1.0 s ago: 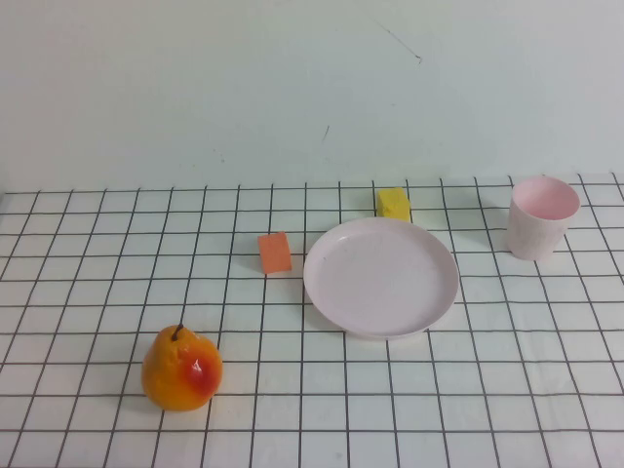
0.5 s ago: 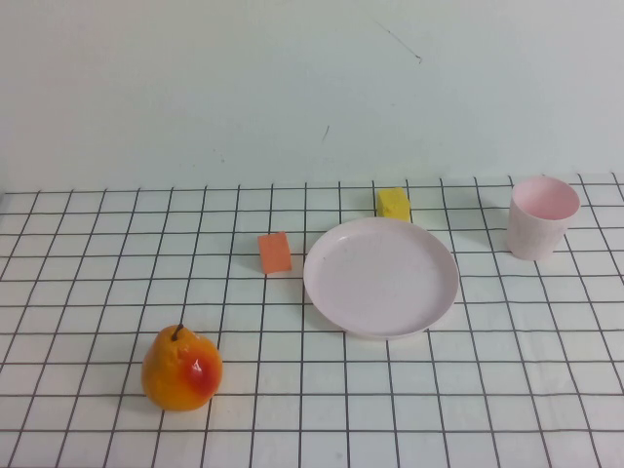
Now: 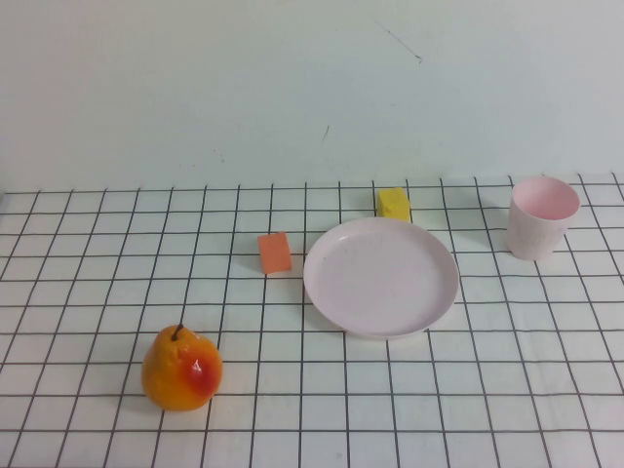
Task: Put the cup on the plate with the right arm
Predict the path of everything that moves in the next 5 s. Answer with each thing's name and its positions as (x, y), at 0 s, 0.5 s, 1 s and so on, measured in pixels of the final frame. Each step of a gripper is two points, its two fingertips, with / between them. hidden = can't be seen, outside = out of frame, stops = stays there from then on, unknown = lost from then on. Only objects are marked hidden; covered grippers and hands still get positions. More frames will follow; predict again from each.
pink cup: (542, 217) (542, 217) (542, 217) (542, 217) (542, 217) (542, 217) (507, 203) (430, 206) (391, 244) (395, 250) (395, 250)
robot's right gripper: outside outside outside outside (622, 170)/outside (566, 169)/(593, 165) (543, 219)/(548, 217) (403, 201)/(404, 200) (400, 233)/(403, 228) (412, 163)/(429, 148) outside

